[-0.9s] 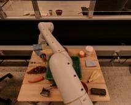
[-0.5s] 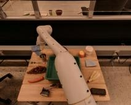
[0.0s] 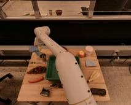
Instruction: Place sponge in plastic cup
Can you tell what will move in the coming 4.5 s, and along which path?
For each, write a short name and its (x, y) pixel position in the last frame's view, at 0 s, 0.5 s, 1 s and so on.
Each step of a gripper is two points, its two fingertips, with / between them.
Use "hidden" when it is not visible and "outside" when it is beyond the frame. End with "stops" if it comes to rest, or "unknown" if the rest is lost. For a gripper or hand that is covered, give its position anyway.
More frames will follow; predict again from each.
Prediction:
robot's right gripper: (37, 49)/(36, 48) (36, 48)/(35, 47) (38, 47)/(38, 47) (39, 48)/(38, 47) (38, 47)/(37, 47) (37, 48)/(37, 47) (38, 49)/(36, 46) (40, 51)/(34, 44) stops

